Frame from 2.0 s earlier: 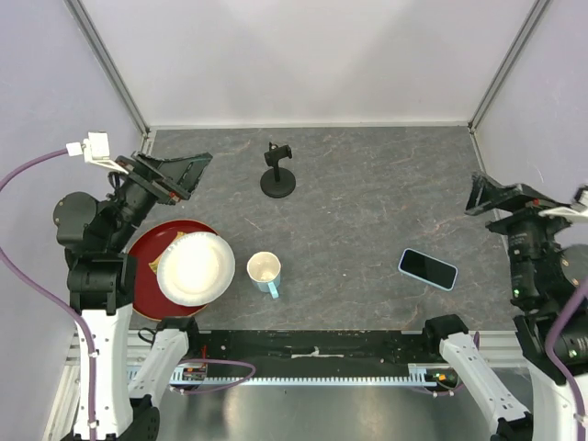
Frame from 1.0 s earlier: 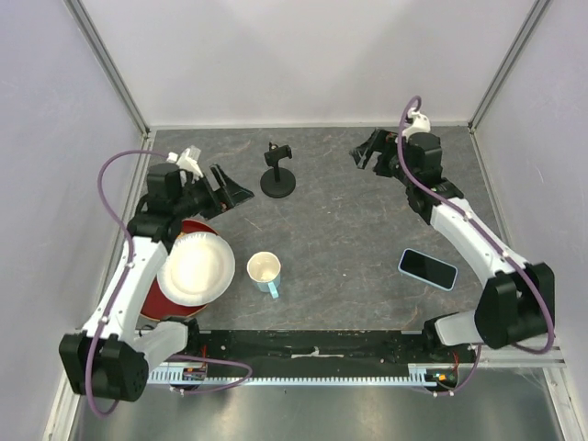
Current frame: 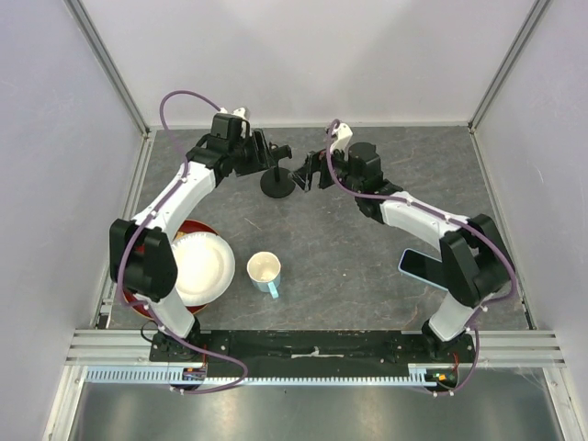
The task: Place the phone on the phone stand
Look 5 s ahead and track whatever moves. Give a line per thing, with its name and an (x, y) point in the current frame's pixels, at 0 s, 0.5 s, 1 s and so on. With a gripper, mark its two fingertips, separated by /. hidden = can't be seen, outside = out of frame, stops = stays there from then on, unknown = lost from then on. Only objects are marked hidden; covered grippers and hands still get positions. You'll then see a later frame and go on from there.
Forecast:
black phone stand: (277, 173) (277, 173) (277, 173) (277, 173) (277, 173) (284, 181) (299, 198) (305, 216) stops
robot's left gripper: (259, 168)/(275, 164) (256, 171)/(270, 166) (265, 175)/(277, 169) (262, 172)/(273, 165) (263, 170)/(274, 164) (264, 172)/(274, 166) (264, 172)/(274, 166) (262, 172)/(273, 166) (254, 169)/(264, 161) stops
robot's right gripper: (292, 174)/(313, 165) (287, 163)/(302, 156) (280, 163)/(294, 155) (279, 163)/(293, 153) (281, 156)/(287, 152) (287, 157)/(291, 154) (312, 173)/(315, 171) (322, 198)/(325, 198) (332, 206)/(363, 206) (383, 213)/(412, 229) (411, 237)/(428, 266)

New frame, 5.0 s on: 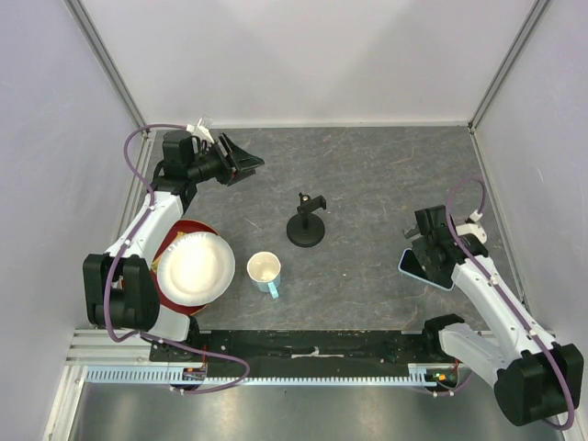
phone in light blue case: (427, 269) (427, 269) (424, 253) (407, 239) (396, 238) (394, 236) (384, 223) (385, 199) (369, 194) (344, 200) (343, 205)
robot's left gripper: (255, 170)/(262, 162) (255, 168)/(262, 160) (252, 167)/(258, 158) (252, 168)/(258, 159) (253, 168)/(258, 159) (255, 169)/(260, 160) (288, 172)/(297, 172) (307, 182)/(317, 191) (324, 198)/(334, 214) (328, 203)/(338, 215) (331, 209)/(331, 210)
robot's right gripper: (411, 238)/(427, 267) (418, 260)/(426, 290) (420, 245)/(434, 272) (387, 229)/(413, 244) (383, 240)/(409, 247) (382, 241)/(406, 247) (373, 219)/(395, 228) (379, 190)/(393, 207) (372, 185)/(378, 207) (340, 188)/(344, 211) (338, 191)/(349, 214)

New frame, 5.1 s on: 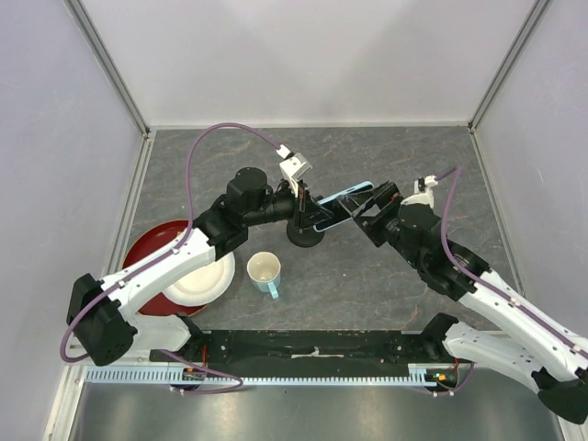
phone in light blue case: (343, 206) (339, 207) (349, 242) (349, 263) (347, 258) (360, 218) (357, 194) (343, 196) (336, 212) (331, 222) (327, 224)
robot's left gripper: (330, 211)/(331, 212) (326, 210)/(327, 211) (338, 243)/(338, 244) (337, 256)/(336, 257) (337, 235)/(335, 249) (320, 192)/(325, 201) (337, 211)/(335, 220) (335, 210)/(332, 220) (327, 202)/(322, 213) (326, 206)/(322, 214) (325, 211)/(322, 217)
robot's right gripper: (341, 197)/(356, 216) (355, 216)/(387, 205) (358, 241)/(382, 217) (344, 266)/(348, 258) (341, 258)/(342, 257) (365, 211)/(366, 211) (354, 187)/(355, 187) (347, 192)/(348, 192) (331, 211)/(332, 211) (331, 219)/(331, 219) (324, 222)/(325, 221)

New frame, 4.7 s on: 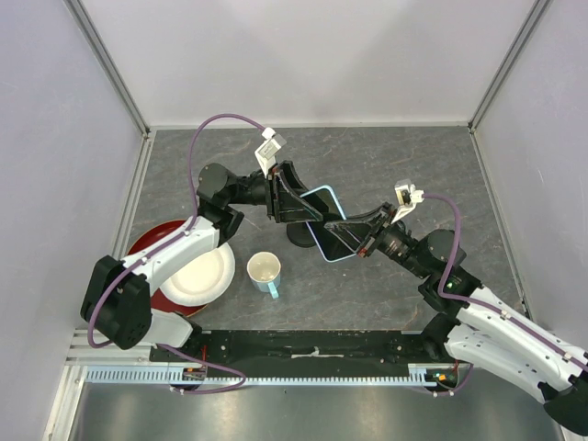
phone in light blue case: (329, 223) (324, 225) (324, 224) (287, 186) (275, 175) (279, 181) (282, 184) (289, 187) (303, 209) (298, 197) (283, 173)
robot's left gripper: (326, 209)/(323, 216) (325, 212)/(322, 216) (323, 212)/(322, 213) (284, 173)/(285, 174) (267, 166)/(268, 166) (271, 170)/(272, 171) (275, 172)/(276, 173) (281, 176)/(282, 176) (312, 211)/(312, 213) (300, 193)/(301, 195) (279, 163)/(281, 164)
robot's right gripper: (328, 221)/(329, 220) (323, 222)/(323, 221) (321, 224)/(329, 216) (349, 222)/(371, 218) (326, 230)/(340, 225) (324, 206)/(333, 203) (321, 205)/(328, 201) (322, 205)/(322, 205) (318, 213)/(318, 213) (320, 212)/(327, 205) (328, 203)/(337, 196)

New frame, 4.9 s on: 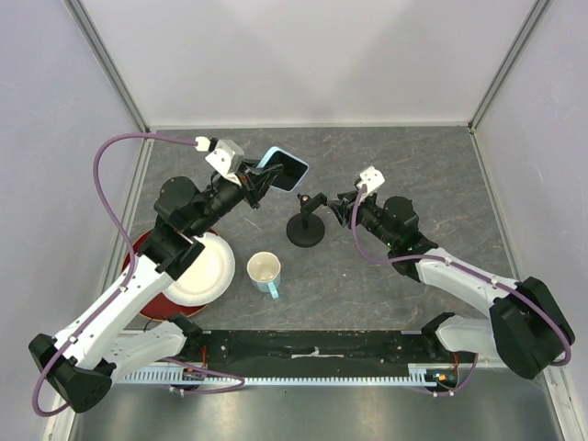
phone in light blue case: (282, 170) (285, 184) (295, 203) (313, 219) (320, 218) (319, 216) (317, 215) (314, 216) stops
black phone stand: (306, 220) (306, 220) (305, 221) (302, 222) (301, 224) (300, 225) (299, 227) (297, 230) (295, 231) (299, 225) (296, 216)
robot's left gripper: (280, 161)/(282, 163) (281, 178)/(282, 180) (288, 187)/(290, 189) (318, 211)/(318, 213) (331, 214)/(331, 216) (322, 211)/(322, 213) (322, 209)/(321, 211) (319, 210)/(319, 213) (311, 213)/(311, 215) (309, 204)/(310, 206) (318, 195)/(320, 196)
robot's right gripper: (329, 202)/(338, 195) (323, 204)/(332, 197) (325, 201)/(325, 200) (319, 201)/(319, 201) (318, 203)/(318, 203) (318, 203)/(318, 203) (317, 203)/(317, 203) (313, 209)/(313, 209) (313, 207)/(313, 207) (322, 205)/(322, 205) (331, 204)/(331, 204)

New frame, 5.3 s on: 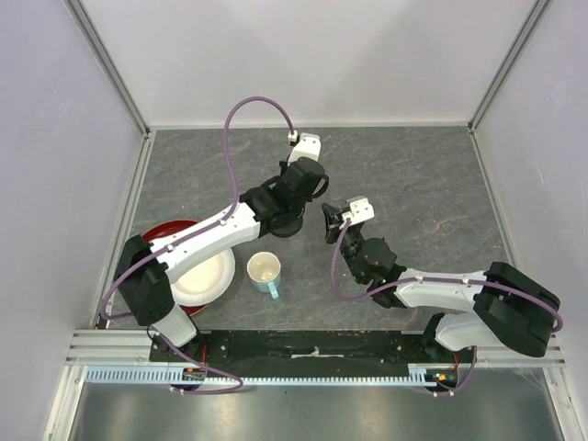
phone in light blue case: hidden (294, 213) (296, 223) (304, 227) (303, 228) (303, 223) (311, 225) (313, 223) (313, 224) (310, 224) (308, 221)
black phone stand: (286, 211) (283, 217) (283, 226) (300, 233) (305, 234) (305, 235) (312, 234) stops
robot's left gripper: (296, 179)/(298, 179) (300, 190)/(302, 191) (301, 214)/(302, 216) (309, 221)/(309, 223) (308, 222)/(309, 224) (309, 215)/(310, 218) (315, 218)/(316, 220) (317, 215)/(318, 217) (318, 218)/(319, 221) (316, 216)/(316, 219) (313, 213)/(314, 217)
robot's right gripper: (324, 204)/(324, 204) (344, 189)/(364, 182) (313, 232)/(326, 210) (308, 240)/(314, 217) (307, 237)/(309, 227) (306, 231)/(310, 222) (312, 234)/(323, 225) (321, 235)/(337, 210) (315, 237)/(323, 217) (312, 227)/(315, 217) (308, 225)/(316, 216)

